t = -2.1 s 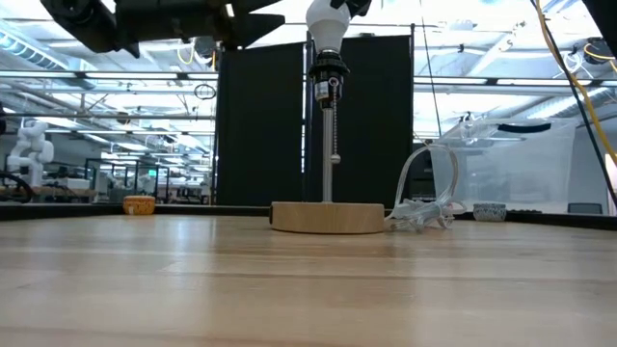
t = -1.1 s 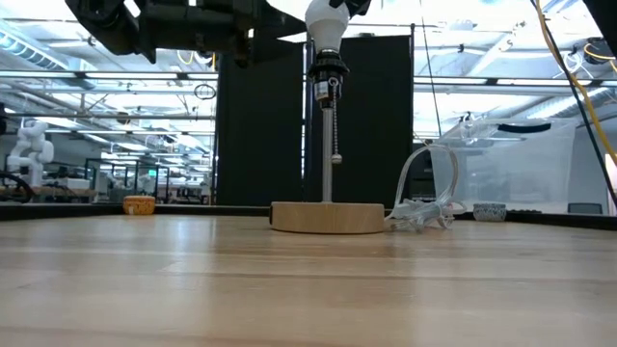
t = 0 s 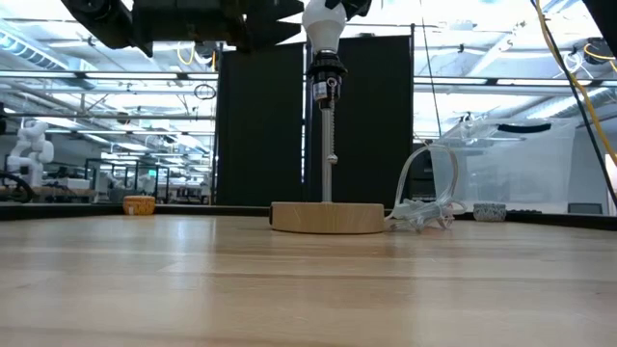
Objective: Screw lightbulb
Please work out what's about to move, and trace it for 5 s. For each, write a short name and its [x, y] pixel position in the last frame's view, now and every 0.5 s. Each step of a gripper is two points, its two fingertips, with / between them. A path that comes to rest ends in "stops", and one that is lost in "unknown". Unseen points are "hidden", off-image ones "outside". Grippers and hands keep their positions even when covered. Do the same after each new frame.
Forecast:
white light bulb: [324, 22] [325, 22] [326, 23] [329, 27] [329, 28] [326, 28] [324, 28] [325, 29] [334, 33] stops
robot's left gripper: [303, 22]/[306, 3] [318, 29]/[322, 11] [315, 37]/[321, 20] [313, 42]/[320, 25] [312, 45]/[319, 28] stops
robot's right gripper: [334, 11]/[332, 33] [332, 11]/[332, 33] [334, 12]/[335, 35] [332, 12]/[339, 36] [329, 11]/[337, 35] [323, 10]/[330, 36] [319, 11]/[327, 35] [316, 13]/[324, 35] [314, 14]/[325, 34] [303, 2]/[314, 23] outside

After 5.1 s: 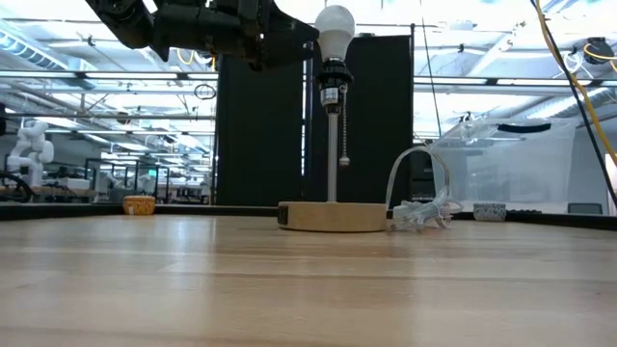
robot's left gripper: [313, 51]/[319, 34] [311, 48]/[317, 31] [301, 29]/[304, 15] [304, 12]/[304, 12] [320, 2]/[320, 2] [318, 16]/[318, 16] [318, 19]/[318, 19] [315, 28]/[315, 28] [313, 36]/[313, 36] [306, 23]/[306, 23] [316, 17]/[316, 17]
robot's right gripper: outside [357, 9]/[357, 9] [378, 35]/[378, 35] [367, 36]/[367, 36] [354, 34]/[354, 34] [354, 32]/[354, 32] [354, 31]/[354, 31] [354, 28]/[354, 28] [354, 22]/[354, 22] stops

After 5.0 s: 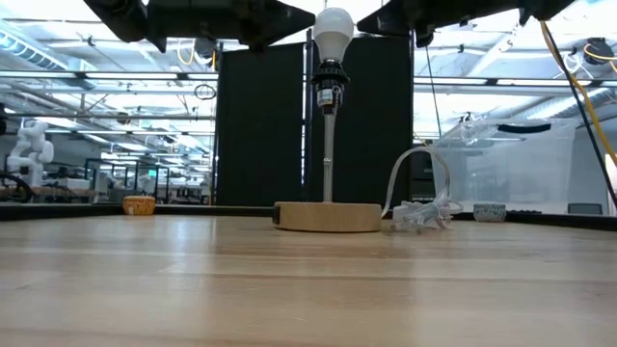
robot's left gripper: [316, 17]/[316, 17] [317, 19]/[317, 19] [317, 21]/[317, 21] [316, 27]/[316, 27] [312, 41]/[312, 41] [305, 34]/[305, 34] [309, 7]/[309, 7] [312, 28]/[312, 28] [309, 39]/[309, 39] [303, 44]/[303, 44] [304, 19]/[304, 19]
robot's right gripper: [359, 24]/[359, 24] [358, 25]/[358, 25] [351, 30]/[351, 30] [351, 26]/[351, 26] [350, 21]/[350, 21] [353, 15]/[353, 15] [352, 29]/[352, 29] [346, 33]/[346, 33] [345, 26]/[345, 26] [345, 26]/[345, 26] [350, 35]/[350, 35]

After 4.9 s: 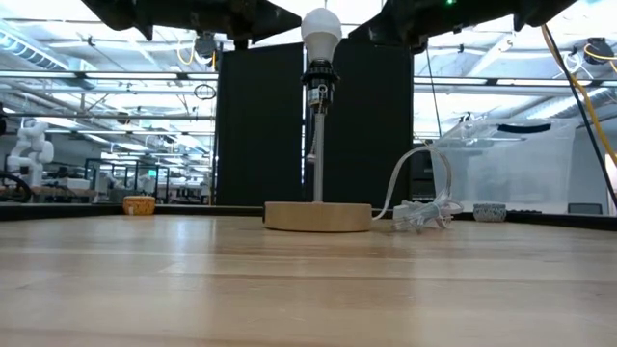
white light bulb: [321, 34] [326, 35] [323, 35] [323, 35] [325, 37] [329, 47] stops
robot's left gripper: [302, 19]/[302, 19] [305, 25]/[305, 25] [301, 35]/[301, 35] [300, 17]/[300, 17] [309, 25]/[309, 25] [305, 41]/[305, 41] [306, 39]/[306, 39] [304, 22]/[304, 22] [301, 28]/[301, 28] [304, 35]/[304, 35] [307, 43]/[307, 43]
robot's right gripper: [350, 36]/[350, 36] [347, 32]/[347, 32] [346, 23]/[346, 23] [351, 34]/[351, 34] [348, 27]/[348, 27] [337, 37]/[337, 37] [344, 35]/[344, 35] [350, 12]/[350, 12] [343, 34]/[343, 34] [343, 42]/[343, 42] [343, 45]/[343, 45]

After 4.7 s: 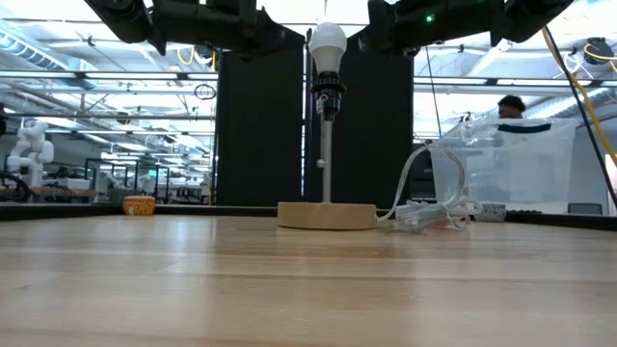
robot's left gripper: [304, 36]/[304, 36] [307, 40]/[307, 40] [318, 44]/[318, 44] [318, 47]/[318, 47] [306, 29]/[306, 29] [311, 40]/[311, 40] [311, 40]/[311, 40] [301, 9]/[301, 9] [315, 31]/[315, 31] [314, 40]/[314, 40] [308, 51]/[308, 51]
robot's right gripper: [343, 43]/[343, 43] [344, 48]/[344, 48] [343, 43]/[343, 43] [348, 48]/[348, 48] [351, 45]/[351, 45] [350, 41]/[350, 41] [346, 35]/[346, 35] [356, 41]/[356, 41] [348, 37]/[348, 37] [344, 41]/[344, 41] [343, 35]/[343, 35]

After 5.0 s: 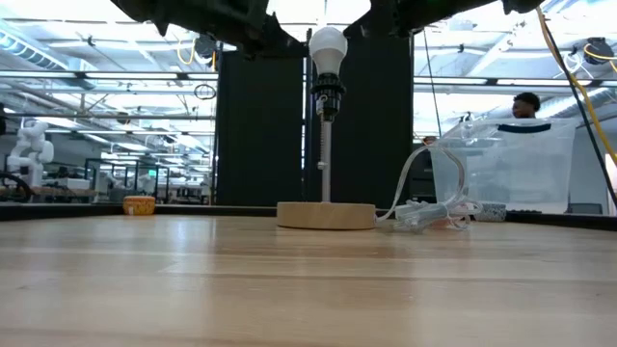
robot's left gripper: [308, 51]/[308, 51] [302, 48]/[302, 48] [306, 24]/[306, 24] [311, 33]/[311, 33] [306, 45]/[306, 45] [303, 39]/[303, 39] [314, 27]/[314, 27] [312, 38]/[312, 38] [304, 58]/[304, 58] [308, 27]/[308, 27] [312, 36]/[312, 36]
robot's right gripper: [343, 35]/[343, 35] [348, 46]/[348, 46] [349, 51]/[349, 51] [344, 47]/[344, 47] [343, 40]/[343, 40] [350, 38]/[350, 38] [352, 47]/[352, 47] [348, 47]/[348, 47] [341, 35]/[341, 35] [358, 52]/[358, 52] [349, 50]/[349, 50]

